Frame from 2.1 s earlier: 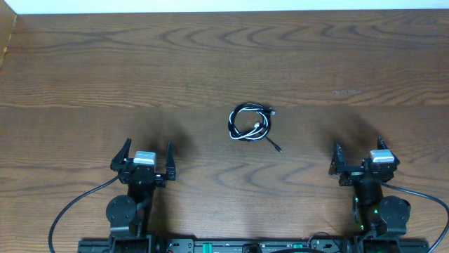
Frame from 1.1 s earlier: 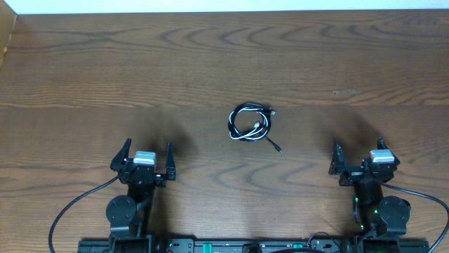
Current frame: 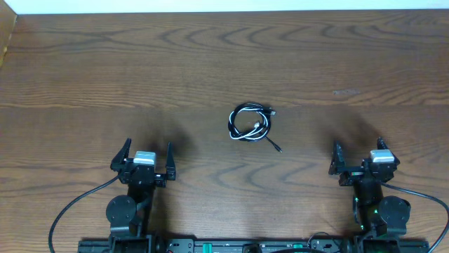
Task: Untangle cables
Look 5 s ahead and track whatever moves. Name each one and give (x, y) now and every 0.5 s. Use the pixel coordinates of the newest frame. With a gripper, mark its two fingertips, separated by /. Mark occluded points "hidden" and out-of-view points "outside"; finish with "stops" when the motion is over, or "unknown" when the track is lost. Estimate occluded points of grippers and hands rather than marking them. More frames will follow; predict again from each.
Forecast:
black cable: (251, 122) (251, 122) (251, 122) (251, 122) (251, 122) (251, 122) (251, 122) (251, 122) (250, 125) (250, 128) (254, 131)
white cable: (250, 124) (250, 124) (250, 124) (250, 124) (250, 124) (250, 124) (250, 124) (250, 124) (248, 126) (247, 128) (251, 133)
robot's left gripper: (131, 141)/(169, 146) (131, 141)/(169, 146) (131, 141)/(169, 146) (133, 141)/(171, 146) (139, 138)/(177, 146) (137, 128)/(175, 135) (154, 89)/(191, 98) (229, 97)/(254, 114) (242, 130)/(256, 145) (247, 138)/(254, 146) (254, 140)/(259, 146)
robot's right gripper: (336, 141)/(375, 139) (336, 141)/(375, 139) (336, 141)/(375, 139) (333, 142)/(373, 138) (323, 146)/(360, 138) (321, 140)/(356, 131) (323, 97)/(353, 97) (319, 88)/(345, 90) (319, 92)/(343, 95) stops

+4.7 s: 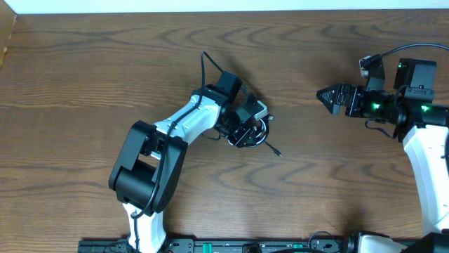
black cable: (251, 129) (255, 131) (255, 131) (254, 126) (253, 103) (251, 85) (248, 85) (245, 89) (244, 95) (248, 90) (253, 91)
white cable: (248, 129) (252, 134) (251, 134) (251, 128) (251, 106) (250, 88) (246, 88) (243, 94) (241, 101) (247, 96) (253, 95)
robot's left gripper: (250, 139)/(256, 145) (249, 138)/(255, 145) (251, 139)/(257, 145) (252, 142)/(253, 142) (262, 88)/(263, 88) (253, 83)/(254, 83) (251, 83)/(252, 83) (251, 82)/(252, 83) (250, 78)/(251, 78) (252, 69)/(253, 69) (253, 67)/(253, 66)
robot's right gripper: (318, 93)/(344, 97) (318, 93)/(344, 97) (318, 93)/(344, 97) (318, 94)/(344, 98) (297, 74)/(318, 82) (265, 78)/(279, 90) (258, 70)/(271, 81) (253, 86)/(263, 95) (267, 109)/(272, 112) (258, 92)/(268, 90) (245, 84)/(254, 79)

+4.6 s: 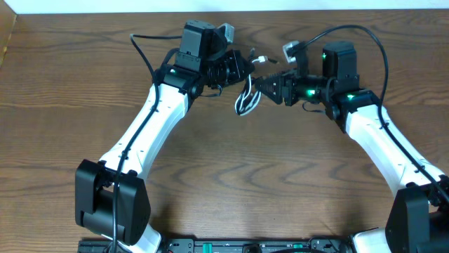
black cable: (250, 86) (254, 92) (252, 90) (261, 95) (272, 104) (282, 125) (288, 135) (305, 154) (309, 156) (288, 129) (268, 101)
white cable: (249, 93) (254, 96) (253, 93) (265, 92) (276, 98) (285, 124) (289, 136) (307, 155) (312, 158) (292, 130) (271, 102)
robot's left gripper: (252, 67)/(253, 67) (253, 67)/(253, 66) (253, 67)/(253, 66) (247, 69)/(254, 62) (232, 94)/(245, 92) (248, 109)/(260, 109) (246, 111)/(258, 111) (246, 111)/(258, 111) (261, 116)/(274, 117) (220, 104)/(233, 99) (222, 112)/(236, 108)
robot's right gripper: (255, 85)/(264, 80) (246, 82)/(254, 78) (248, 78)/(251, 77) (259, 75)/(259, 75) (281, 75)/(281, 75) (290, 111)/(290, 111) (288, 129)/(288, 129) (292, 147)/(292, 147) (305, 162)/(305, 162) (281, 126)/(282, 126) (257, 87)/(261, 89)

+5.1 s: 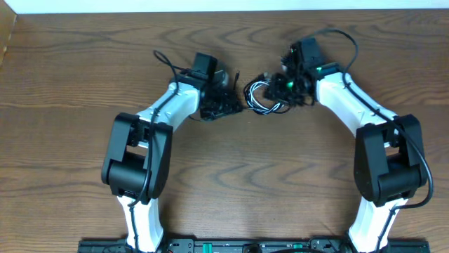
black cable: (264, 96) (267, 95) (274, 93) (272, 94) hidden (276, 93) (273, 93) (268, 93) (264, 92) (275, 99) (273, 99)
white cable: (267, 96) (267, 96) (276, 96) (274, 95) hidden (276, 93) (274, 92) (271, 92) (268, 94) (280, 101) (278, 101)
robot's left gripper: (226, 114)/(241, 111) (238, 100)/(253, 95) (248, 99)/(262, 94) (211, 82)/(227, 75) (207, 90)/(223, 83) (207, 92)/(223, 86) (243, 97)/(258, 94) (256, 93)/(270, 90) (237, 88)/(251, 86) (207, 91)/(221, 87) (197, 96)/(211, 91)
robot's right gripper: (264, 94)/(273, 97) (280, 101)/(296, 106) (279, 100)/(296, 103) (256, 105)/(272, 96) (250, 97)/(260, 92) (259, 89)/(259, 89) (271, 73)/(271, 73) (270, 75)/(270, 75) (276, 81)/(276, 81) (265, 82)/(278, 82) (254, 93)/(263, 92)

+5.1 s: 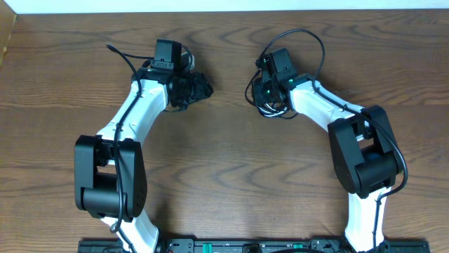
black cable: (272, 99) (274, 99) (276, 96) (277, 97) (276, 98) hidden (253, 91) (253, 91) (255, 94) (257, 98) (256, 89)
white cable: (277, 100) (277, 100) (278, 98) (279, 98) (278, 100) hidden (254, 95) (254, 95) (255, 97) (257, 99) (256, 92)
robot's left gripper: (197, 96)/(211, 91) (197, 96)/(211, 91) (196, 95)/(210, 91) (196, 95)/(210, 90) (196, 94)/(211, 90) (196, 94)/(211, 90) (212, 93)/(222, 90) (225, 101)/(240, 97) (240, 114)/(251, 104) (236, 108)/(244, 103) (242, 98)/(243, 98)
robot's right gripper: (253, 93)/(259, 92) (239, 92)/(249, 89) (246, 85)/(259, 81) (251, 80)/(266, 77) (244, 88)/(257, 84) (247, 97)/(247, 97) (276, 70)/(276, 70) (288, 65)/(288, 65) (299, 69)/(299, 69) (301, 73)/(301, 73) (299, 73)/(301, 73)

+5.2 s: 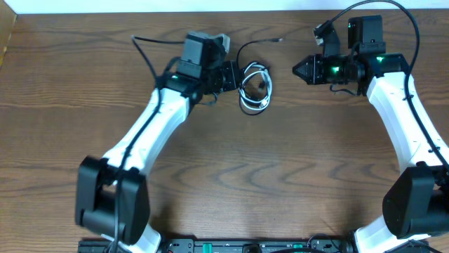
black cable: (254, 82) (253, 79) (244, 73) (208, 81) (229, 78) (231, 79) (258, 87) (283, 100) (281, 109) (274, 106) (268, 103)
white cable: (255, 87) (253, 84) (244, 83) (200, 91) (234, 81) (236, 77) (261, 74) (282, 79) (276, 88) (266, 87) (258, 82)
robot's left gripper: (242, 75)/(244, 75) (237, 70)/(238, 70) (236, 68)/(237, 68) (222, 63)/(223, 63) (230, 54)/(230, 53) (231, 53)/(231, 52) (224, 59)/(225, 59) (211, 76)/(227, 71) (242, 59)/(255, 50) (255, 60)/(266, 42) (265, 54)/(272, 35)
robot's right gripper: (293, 69)/(295, 69) (271, 73)/(277, 72) (283, 92)/(297, 95) (305, 91)/(316, 93) (259, 65)/(267, 69) (229, 68)/(237, 70) (273, 69)/(273, 69) (289, 65)/(289, 65) (273, 83)/(273, 83) (266, 76)/(266, 76) (252, 77)/(252, 77)

